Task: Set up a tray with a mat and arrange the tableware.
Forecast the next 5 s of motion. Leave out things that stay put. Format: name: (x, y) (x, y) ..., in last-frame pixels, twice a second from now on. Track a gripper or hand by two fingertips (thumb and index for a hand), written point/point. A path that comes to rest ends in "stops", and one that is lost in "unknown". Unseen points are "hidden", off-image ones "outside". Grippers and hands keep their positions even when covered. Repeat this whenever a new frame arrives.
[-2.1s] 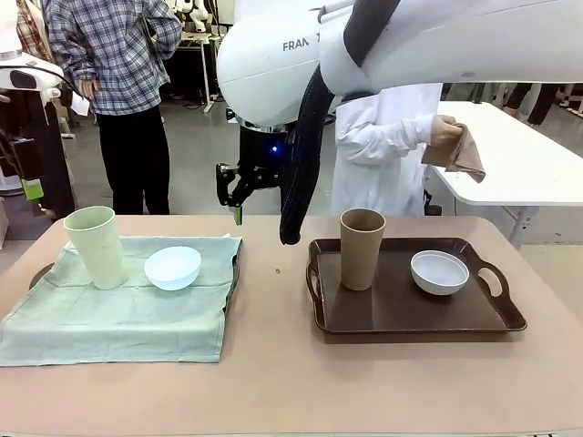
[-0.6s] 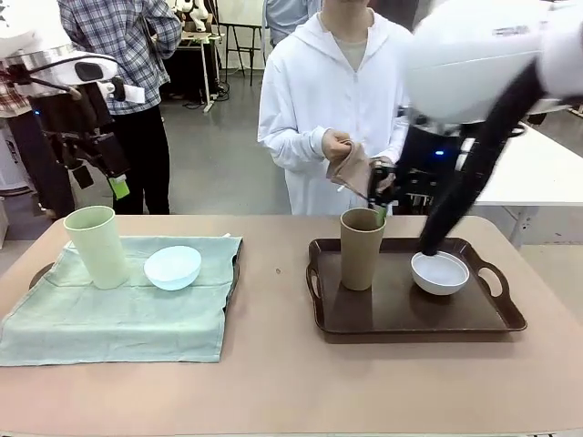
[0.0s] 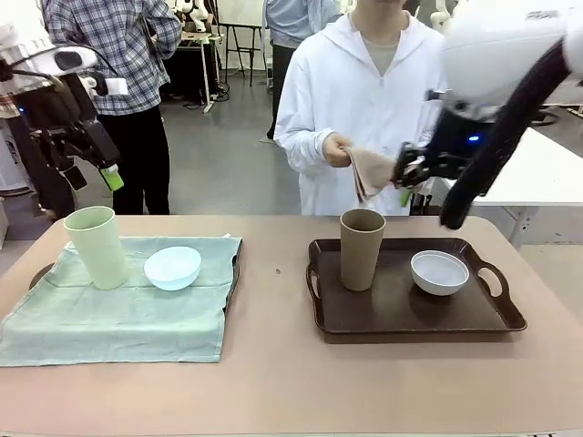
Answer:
beige cloth mat: (374, 172) (383, 176) (384, 175) (384, 174) (379, 173) (366, 171) (363, 169) (360, 168) (373, 173) (367, 178) (367, 178)
hand on the left: (352, 145)/(351, 154) (356, 153)/(353, 161) (356, 151)/(353, 159) (355, 150)/(352, 158) (353, 146)/(350, 154) (349, 138)/(347, 147) (358, 134)/(358, 141) (367, 130)/(369, 135) (362, 130)/(361, 138) (366, 133)/(360, 144) (369, 133)/(364, 142)
hand on the right: (401, 167)/(398, 177) (421, 167)/(414, 174) (424, 165)/(418, 172) (423, 164)/(416, 172) (416, 166)/(410, 173) (400, 163)/(393, 172) (389, 149)/(383, 157) (378, 136)/(372, 141) (382, 134)/(378, 140) (374, 136)/(370, 142) (373, 133)/(373, 142)
robot's left gripper: (115, 189)/(83, 188) (47, 157)/(30, 188) (11, 178)/(1, 214) (3, 173)/(3, 214) outside stops
robot's right gripper: (450, 212)/(403, 204) (512, 241)/(477, 217) (516, 257)/(485, 229) (549, 255)/(535, 222) outside stops

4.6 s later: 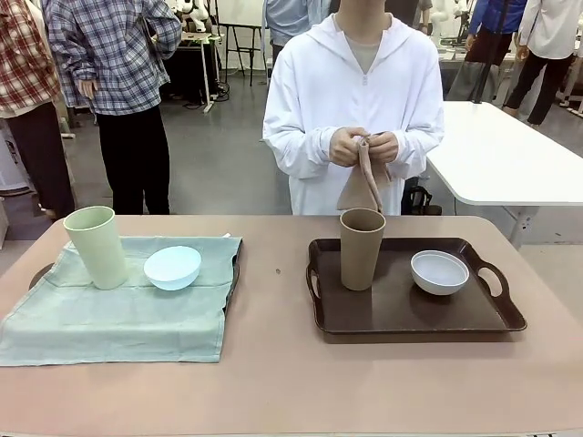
beige cloth mat: (365, 178) (368, 178) (368, 180) (373, 175) (376, 176) (375, 162) (366, 166) (361, 151) (358, 154) (358, 159) (368, 161)
hand on the left: (367, 134)/(361, 146) (369, 133)/(365, 142) (368, 133)/(367, 140) (351, 131)/(351, 140) (324, 132)/(323, 142) (297, 129)/(300, 140) (302, 106)/(308, 116) (333, 75)/(331, 85) (357, 80)/(357, 86) (375, 87)/(378, 91) (361, 105)/(362, 112)
hand on the right: (372, 137)/(368, 142) (373, 132)/(374, 141) (375, 132)/(379, 142) (393, 133)/(398, 141) (428, 132)/(433, 141) (455, 129)/(454, 139) (440, 153)/(436, 163) (424, 173)/(420, 183) (404, 134)/(398, 144) (385, 101)/(379, 109) (396, 98)/(390, 104)
robot's left gripper: outside outside outside outside outside/(18, 123) (64, 130)/(73, 127) (63, 123)/(71, 121) (209, 125)/(202, 106) (261, 169)/(251, 147) (260, 165)/(251, 143) (278, 189)/(277, 168)
robot's right gripper: outside outside outside outside (567, 245)/(540, 216) (541, 275)/(507, 256) (538, 272)/(503, 254) (485, 262)/(450, 247) (488, 258)/(454, 242) (488, 257)/(454, 241) (485, 262)/(450, 250)

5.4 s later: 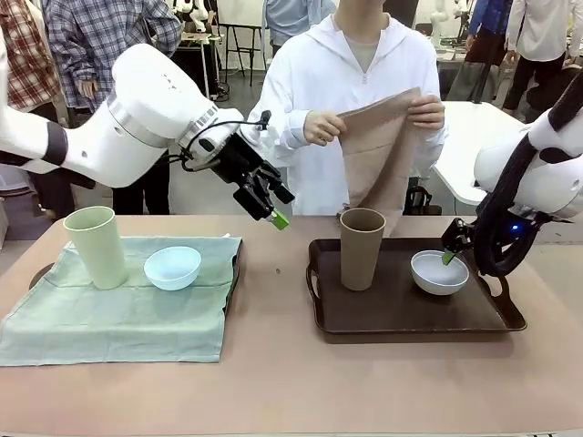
brown cup: (362, 249) (362, 249) (362, 249) (362, 249) (362, 250) (363, 250) (371, 253) (371, 253) (375, 252) (376, 250) (371, 242)
beige cloth mat: (377, 157) (367, 157) (363, 170) (363, 171) (363, 172) (363, 176) (368, 177) (363, 183) (363, 183) (369, 168) (377, 145)
hand on the left: (343, 121)/(345, 129) (352, 96)/(352, 104) (360, 106)/(359, 111) (364, 104)/(363, 110) (365, 106)/(363, 112) (364, 111)/(363, 117) (347, 117)/(346, 125) (359, 132)/(357, 141) (366, 134)/(364, 141) (372, 112)/(370, 117) (380, 77)/(378, 83)
hand on the right: (414, 101)/(408, 109) (411, 117)/(414, 126) (379, 111)/(376, 118) (374, 108)/(370, 115) (376, 111)/(371, 118) (377, 117)/(372, 123) (404, 123)/(404, 128) (387, 133)/(392, 140) (379, 134)/(383, 140) (387, 114)/(387, 122) (406, 86)/(401, 94)
robot's left gripper: (287, 226)/(293, 202) (312, 236)/(312, 210) (321, 249)/(321, 225) (337, 260)/(337, 235) (335, 271)/(335, 247) (351, 273)/(351, 248) (360, 270)/(359, 245) (360, 271)/(358, 246) (378, 279)/(377, 259) (379, 273)/(378, 258) (375, 268)/(374, 259)
robot's right gripper: (481, 274)/(445, 264) (475, 284)/(440, 276) (476, 275)/(441, 269) (477, 270)/(441, 264) (477, 270)/(442, 264) (477, 272)/(441, 266) (477, 272)/(441, 266) (477, 272)/(441, 266) (473, 273)/(446, 268) (465, 274)/(452, 271) (461, 269)/(460, 269)

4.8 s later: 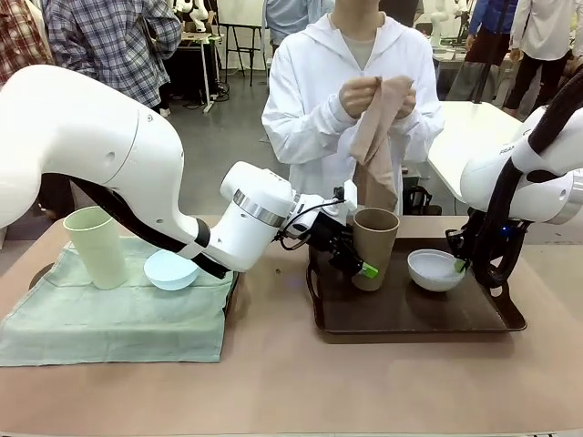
brown cup: (373, 249) (366, 231) (356, 147) (355, 145) (355, 146) stops
light gray bowl: (436, 270) (445, 257) (486, 192) stops
beige cloth mat: (376, 147) (379, 141) (381, 159) (375, 157) (369, 163) (387, 221) (426, 269) (422, 284) (417, 298) (415, 303) (415, 303)
hand on the left: (378, 81)/(376, 86) (383, 71)/(381, 77) (350, 84)/(351, 92) (315, 89)/(320, 96) (310, 104)/(314, 112) (302, 188)/(306, 202) (320, 259)/(319, 278) (316, 247)/(313, 261) (313, 234)/(307, 244) (305, 221)/(301, 229) (300, 214)/(296, 222)
hand on the right: (403, 87)/(398, 96) (411, 83)/(405, 92) (432, 95)/(427, 106) (476, 89)/(465, 103) (475, 98)/(461, 114) (479, 202)/(476, 216) (543, 269)/(560, 271) (510, 254)/(525, 257) (477, 240)/(490, 242) (454, 223)/(462, 229) (416, 214)/(422, 223)
robot's left gripper: (379, 267)/(378, 264) (368, 259)/(367, 237) (359, 185)/(358, 156) stops
robot's right gripper: (463, 271)/(457, 270) (470, 257)/(468, 257) (517, 189)/(515, 189) (521, 182)/(519, 182) stops

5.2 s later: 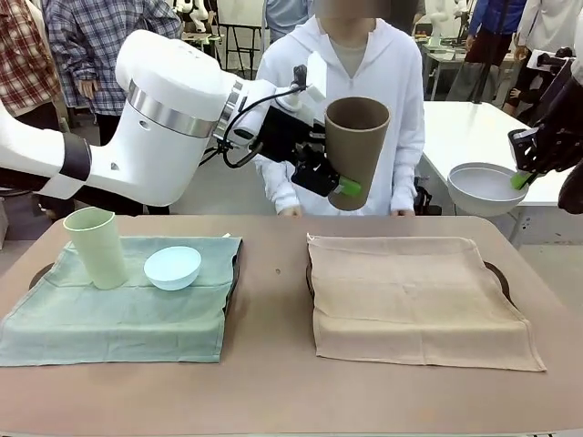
brown cup: (354, 152) (347, 211) (355, 219) (362, 226) (367, 232) (365, 238) (363, 243) stops
light gray bowl: (487, 189) (458, 231) (451, 244) (443, 256) (437, 263) (432, 264) (427, 265) stops
robot's left gripper: (356, 192)/(355, 162) (350, 241)/(351, 213) (354, 243)/(355, 216) (364, 255)/(364, 230) (370, 264)/(370, 240) (369, 269)/(368, 245) (367, 271)/(366, 244) (352, 271)/(351, 245) (311, 271)/(311, 246) (248, 221)/(233, 197) (221, 212)/(192, 189)
robot's right gripper: (518, 187)/(516, 187) (487, 226)/(486, 226) (482, 230)/(481, 230) (471, 256)/(470, 256) (458, 258)/(457, 258) (448, 261)/(446, 261) (465, 260)/(432, 257) (474, 246)/(445, 243) (507, 228)/(474, 225) (528, 214)/(492, 213) (529, 217)/(493, 215)

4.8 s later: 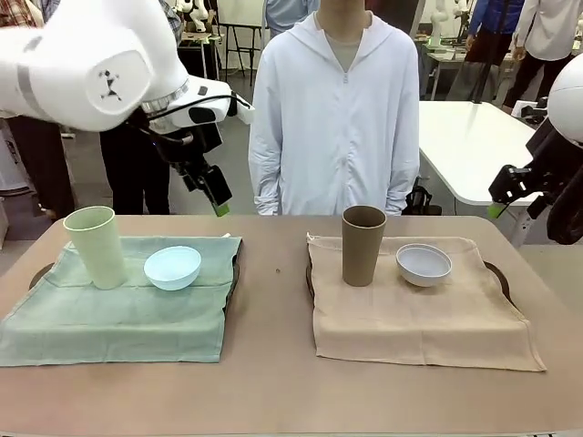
robot's left gripper: (222, 213)/(196, 189) (221, 212)/(192, 189) (221, 212)/(193, 190) (222, 212)/(193, 190) (149, 208)/(119, 194) (70, 207)/(38, 198) (60, 206)/(28, 202) outside outside stops
robot's right gripper: (530, 215)/(494, 214) (530, 216)/(493, 215) (530, 216)/(494, 215) (530, 216)/(494, 215) (564, 221)/(524, 216) outside/(571, 236) outside/(572, 235) outside outside outside outside

